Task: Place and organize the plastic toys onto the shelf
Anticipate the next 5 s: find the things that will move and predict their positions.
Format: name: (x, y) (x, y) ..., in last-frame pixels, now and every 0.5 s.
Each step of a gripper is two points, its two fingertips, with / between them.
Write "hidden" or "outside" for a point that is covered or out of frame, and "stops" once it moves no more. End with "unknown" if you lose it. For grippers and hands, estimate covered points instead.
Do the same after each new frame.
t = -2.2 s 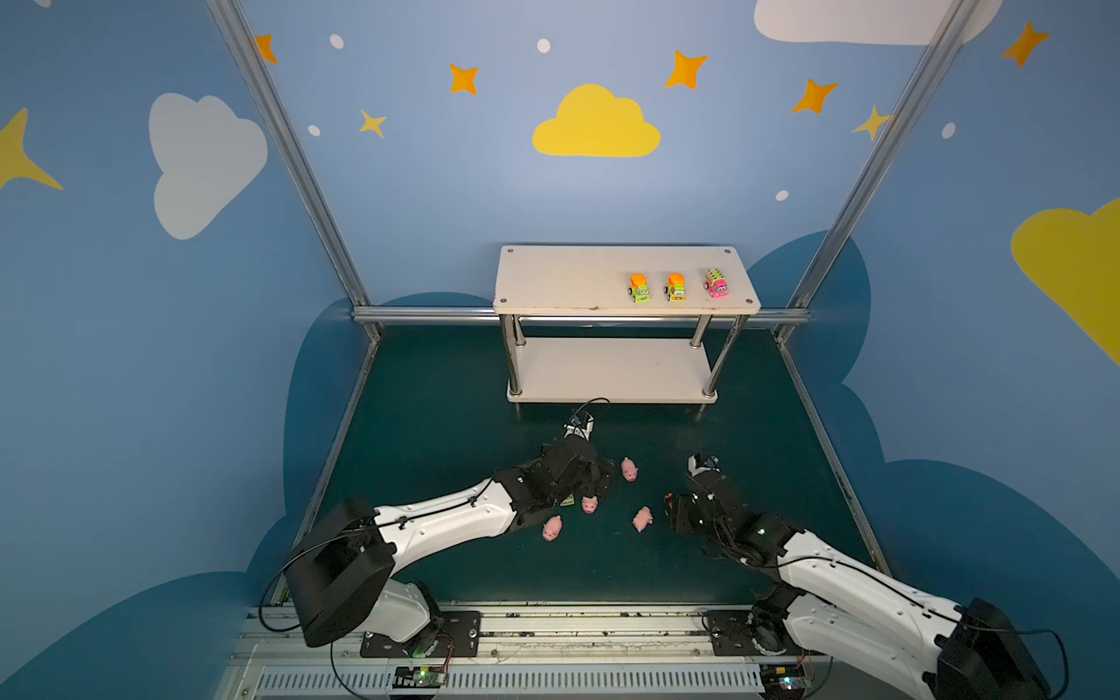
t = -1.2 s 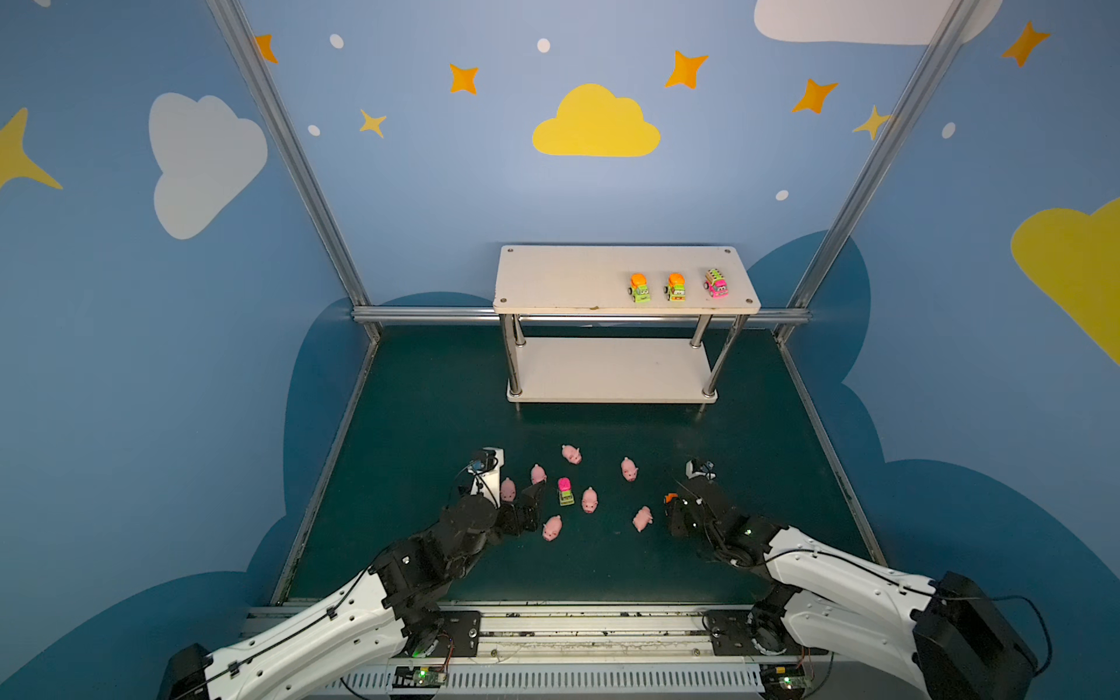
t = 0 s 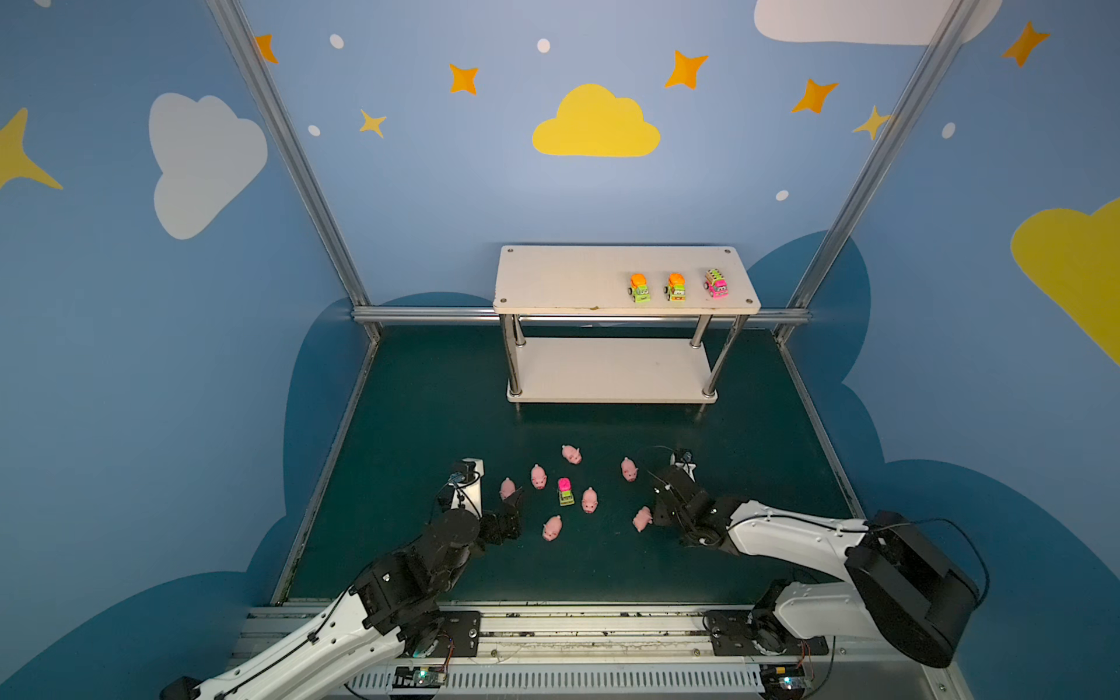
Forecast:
orange toy car: hidden hidden (660, 446) (632, 365) (610, 309) (601, 289) (603, 290) (604, 290) hidden hidden hidden
left gripper: (509, 497)/(520, 521) (509, 497)/(520, 521) (513, 492)/(520, 518) (519, 479)/(523, 510) (519, 471)/(523, 504) (517, 466)/(521, 500) (516, 462)/(520, 498) (516, 460)/(520, 497) (516, 460)/(519, 497) (516, 461)/(518, 498) (528, 477)/(533, 509)
right gripper: (660, 509)/(674, 499) (660, 506)/(674, 495) (655, 460)/(667, 446) (626, 377)/(641, 366) (602, 320)/(618, 310) (592, 297)/(610, 290) (592, 297)/(612, 290) (591, 297)/(611, 289) (588, 297)/(599, 278) (593, 303)/(602, 284) (618, 372)/(625, 351)

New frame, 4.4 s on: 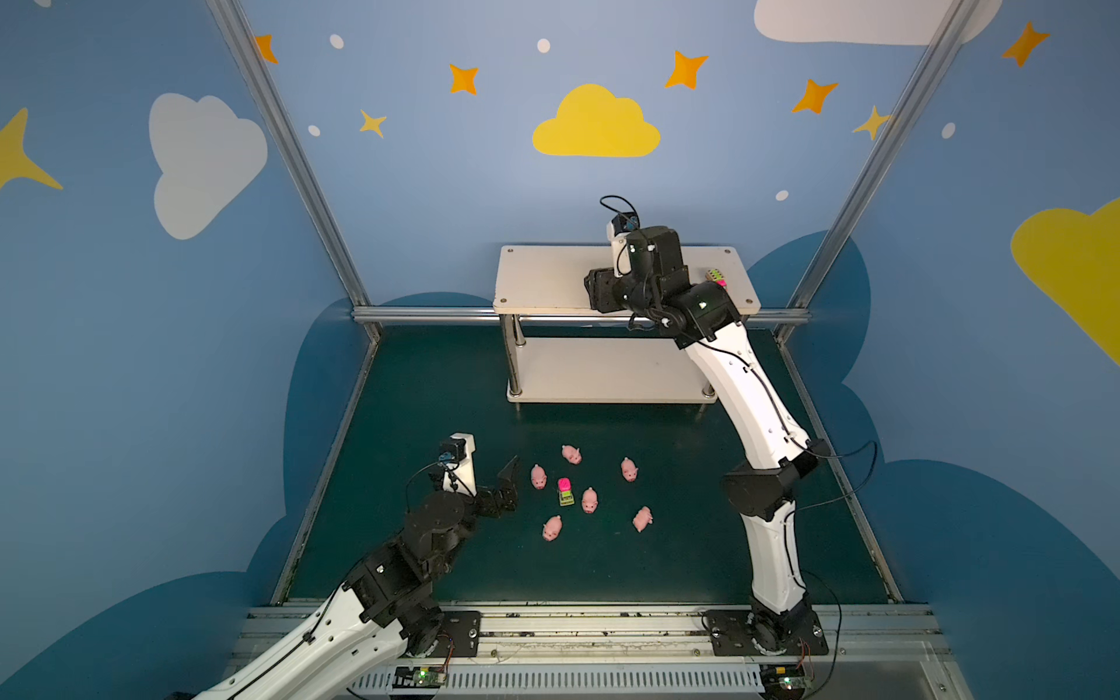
left gripper: (515, 459)/(516, 497) (526, 475)/(531, 508) (538, 491)/(545, 518) (549, 508)/(560, 528) (574, 500)/(591, 518) (586, 490)/(605, 506) (579, 490)/(598, 503) (568, 490)/(587, 498) (562, 490)/(582, 497) stops
right gripper: (590, 294)/(599, 275) (614, 363)/(622, 342) (639, 432)/(645, 410) (663, 501)/(669, 478) (666, 508)/(667, 486) (675, 513)/(675, 492) stops

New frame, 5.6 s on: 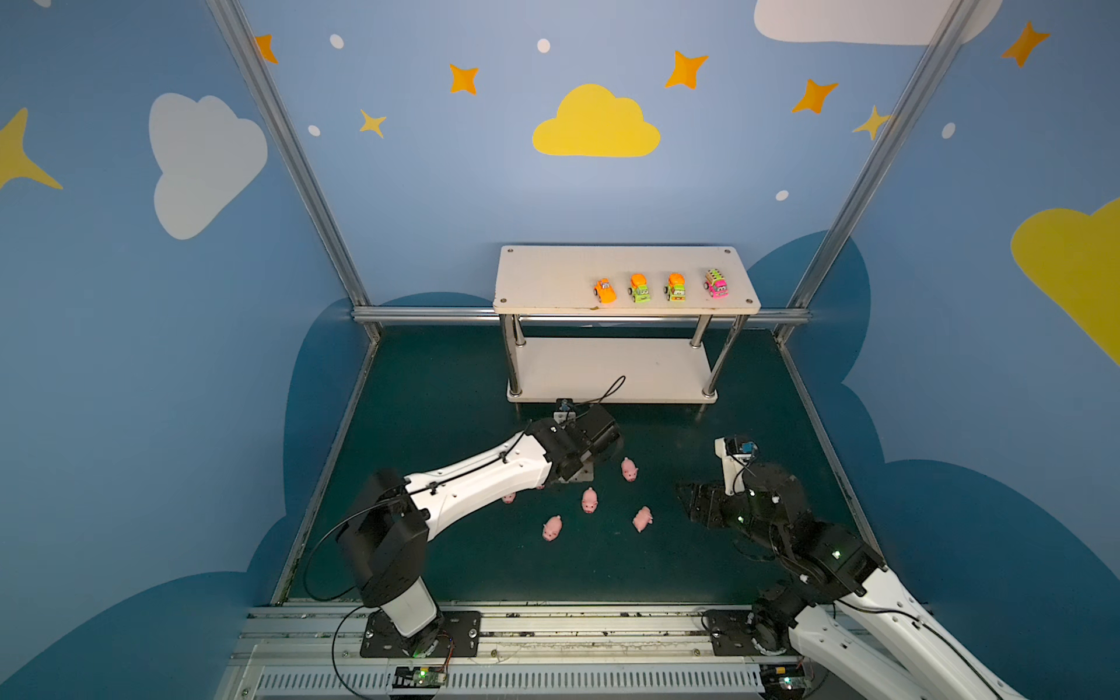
left gripper: (567, 473)/(585, 476) (559, 402)/(576, 406) (550, 325)/(567, 329) (535, 297)/(553, 298) (535, 292)/(553, 294) (535, 288)/(560, 290) (543, 273)/(565, 282) (539, 315)/(555, 331) (525, 400)/(538, 419) (511, 485)/(521, 508) (513, 485)/(523, 508)
right gripper: (679, 506)/(677, 485) (675, 489)/(674, 468) (675, 478)/(674, 456) (675, 477)/(673, 455) (672, 476)/(670, 455) (671, 473)/(669, 452) (673, 472)/(672, 450) (667, 486)/(666, 464) (652, 508)/(653, 487) (637, 530)/(641, 511) (637, 532)/(646, 514)

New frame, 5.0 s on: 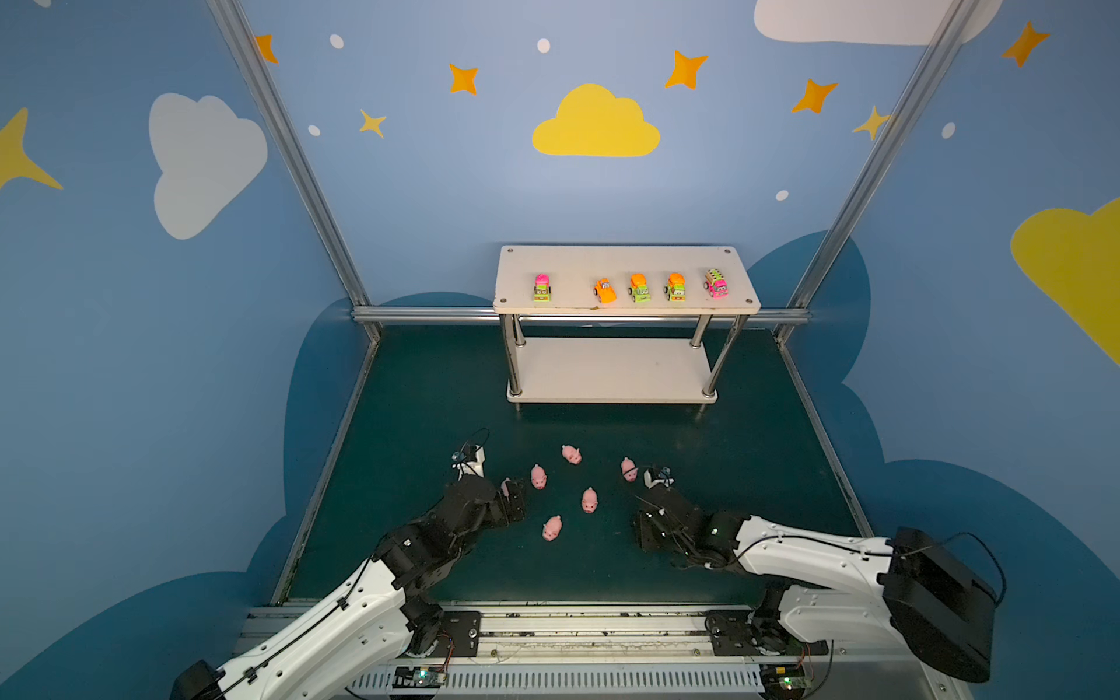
right gripper: (637, 532)/(646, 514) (653, 530)/(658, 509) (653, 530)/(658, 509) (656, 532)/(660, 510) (662, 534)/(664, 512) (667, 537)/(668, 514) (665, 533)/(666, 511) (660, 528)/(664, 507) (660, 524)/(665, 505) (674, 528)/(677, 508) (665, 528)/(670, 508)

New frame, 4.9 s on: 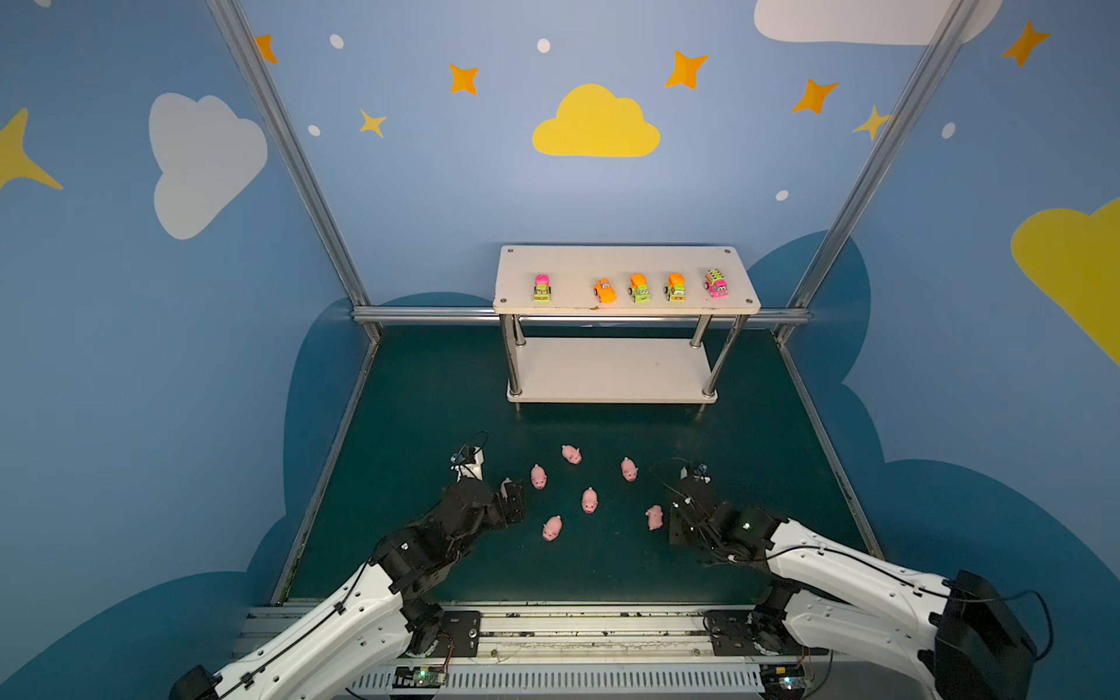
right gripper: (670, 528)/(674, 508) (644, 525)/(655, 509) (644, 525)/(656, 509) (665, 525)/(671, 508) (667, 528)/(673, 509) (659, 531)/(668, 513) (672, 523)/(681, 508) (667, 513)/(677, 499) (658, 502)/(672, 492) stops

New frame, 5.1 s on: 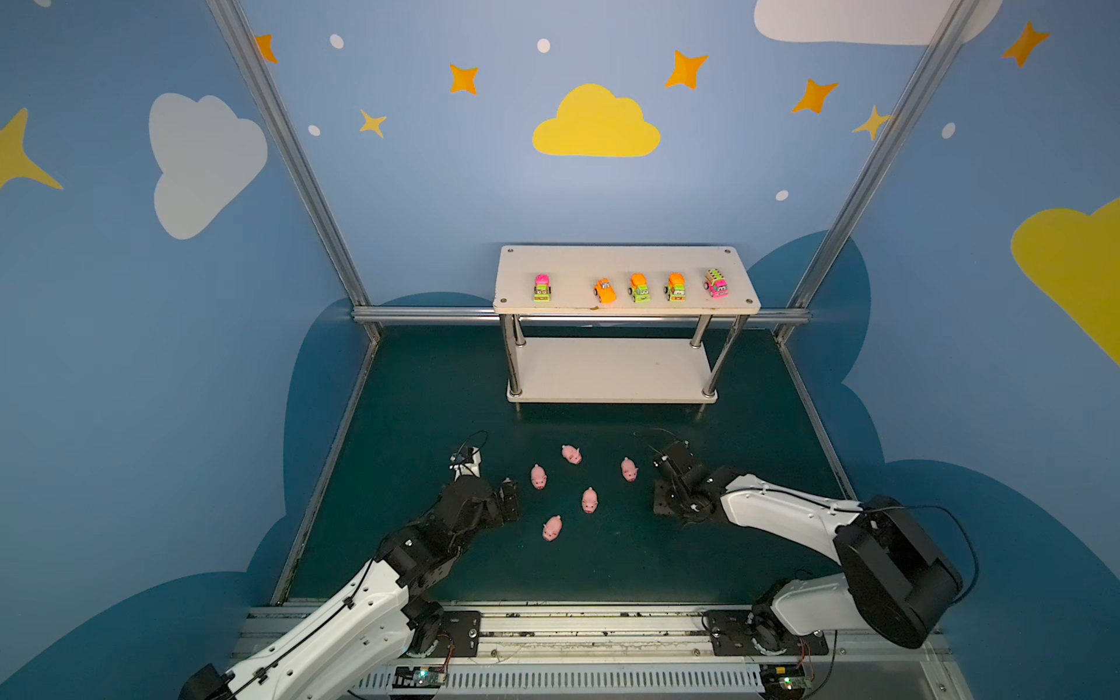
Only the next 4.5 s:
left gripper: (506, 485)/(516, 509) (506, 485)/(516, 509) (508, 480)/(519, 504) (512, 472)/(522, 494) (515, 464)/(525, 485) (515, 459)/(526, 480) (518, 457)/(528, 478) (516, 458)/(526, 480) (512, 468)/(520, 492) (523, 492)/(532, 515)
right gripper: (658, 506)/(670, 495) (651, 498)/(664, 488) (649, 461)/(661, 451) (652, 413)/(664, 402) (662, 391)/(674, 380) (669, 386)/(682, 376) (672, 386)/(686, 375) (671, 393)/(684, 379) (670, 415)/(678, 398) (656, 476)/(660, 456)

